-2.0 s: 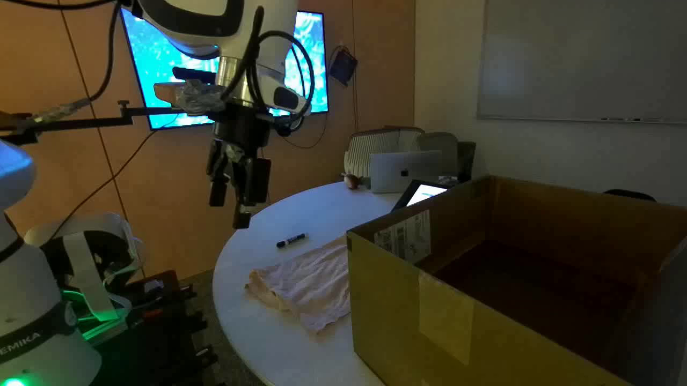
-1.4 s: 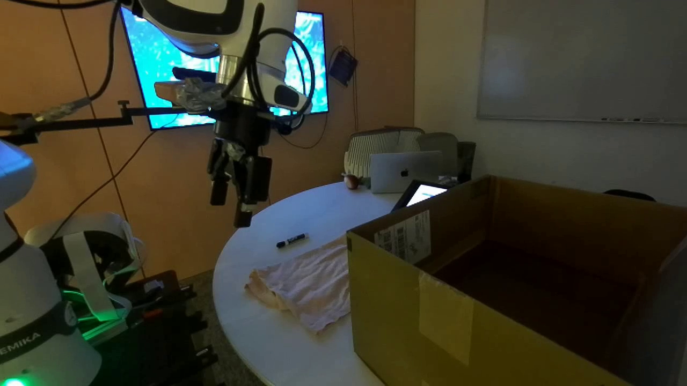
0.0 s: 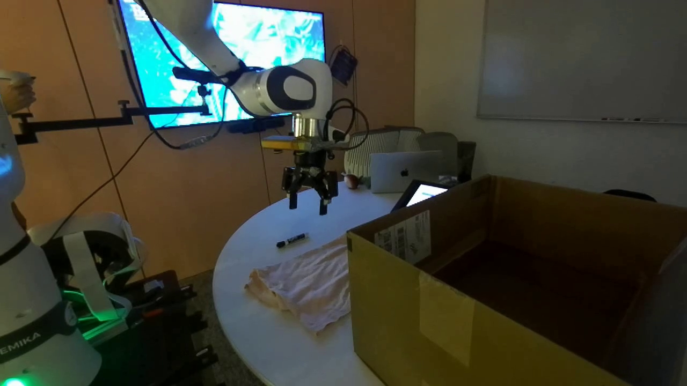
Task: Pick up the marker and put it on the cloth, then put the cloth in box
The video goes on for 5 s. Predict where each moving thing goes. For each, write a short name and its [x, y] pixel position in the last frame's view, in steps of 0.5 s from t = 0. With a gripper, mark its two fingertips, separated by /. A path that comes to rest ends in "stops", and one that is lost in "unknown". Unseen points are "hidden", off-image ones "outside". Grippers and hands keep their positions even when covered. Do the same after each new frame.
black marker: [292, 240] [292, 240] [292, 240] [292, 240] [292, 240] [292, 240] [292, 240] [290, 239] [288, 241] [301, 242] [319, 242]
gripper: [323, 214]/[295, 209] [317, 219]/[293, 214] [298, 222]/[277, 217] [295, 224]/[277, 218] [299, 236]/[282, 229] [301, 242]/[285, 235] [301, 243]/[285, 236] [297, 240]/[290, 238] [293, 240]/[290, 239] [297, 235]/[293, 234] [322, 238]/[318, 237]

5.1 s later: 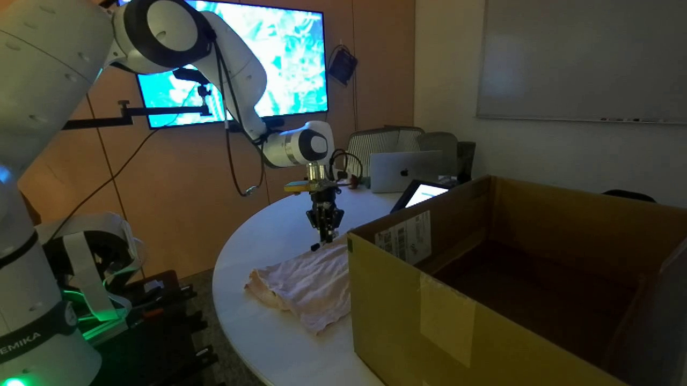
black marker: [324, 242] [329, 254] [334, 266] [335, 271] [334, 269] [332, 268] [332, 268] [332, 268] hidden hidden hidden
gripper: [329, 242]/[326, 242] [345, 259]/[341, 258] [344, 271]/[341, 270] [342, 271]/[339, 271] [344, 269]/[333, 266] [334, 261]/[317, 256] [323, 269]/[308, 260] [327, 298]/[318, 275] [327, 312]/[320, 282] [318, 309]/[311, 281] [313, 315]/[305, 288]

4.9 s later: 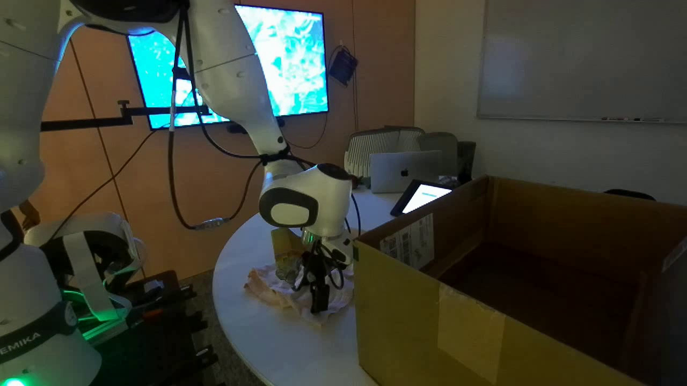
gripper: [314, 313]/[306, 286] [308, 312]/[302, 293] [302, 299]/[301, 296] [304, 295]/[302, 291] [305, 282]/[302, 279] [300, 255]/[297, 253] [289, 253]/[285, 250] [278, 266]/[255, 257] [277, 274]/[244, 267] [276, 279]/[244, 277] [284, 280]/[251, 280]

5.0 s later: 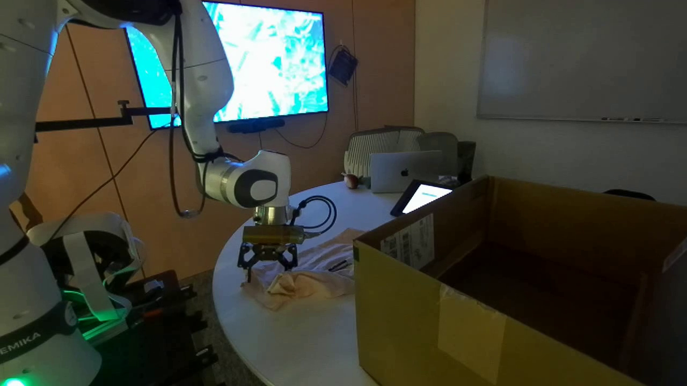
pale peach cloth: [312, 270] [313, 271] [317, 272] [323, 272] stops
gripper: [284, 280]/[251, 280] [283, 285]/[264, 287] [277, 288]/[274, 288] [289, 283]/[284, 284] [314, 263]/[309, 264] [339, 254]/[335, 255] [349, 254]/[333, 251] [361, 237]/[340, 231] [368, 245]/[348, 239] [386, 250]/[366, 244] [388, 258]/[367, 248]

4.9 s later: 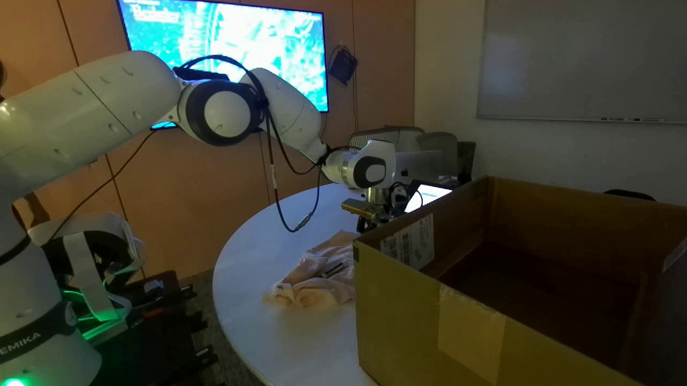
pale peach cloth: [326, 271] [326, 271] [324, 273] [317, 277] [311, 281] [308, 284] [307, 284] [307, 285] [307, 286] [307, 289] [306, 292]
gripper: [388, 257]/[368, 248] [382, 263]/[368, 256] [363, 263]/[361, 262] [350, 249]/[347, 248] [325, 254]/[321, 252] [306, 275]/[302, 273] [307, 280]/[289, 272] [310, 270]/[280, 264] [319, 275]/[289, 270] [333, 284]/[303, 281] [327, 293]/[297, 289]

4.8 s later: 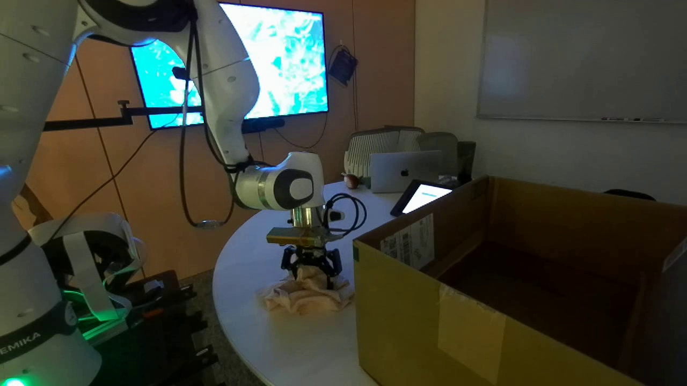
pale peach cloth: [307, 292] [303, 293] [309, 282] [319, 263] [337, 239] [365, 194] [404, 147] [455, 136] [530, 235] hidden hidden
gripper: [330, 289]/[300, 286] [320, 296]/[299, 292] [315, 285]/[312, 284] [329, 254]/[324, 254] [345, 236]/[341, 235] [374, 194]/[372, 194] [403, 140]/[401, 140] [458, 124]/[456, 124] [529, 191]/[528, 188] [540, 242]/[540, 230] [521, 191]/[512, 187]

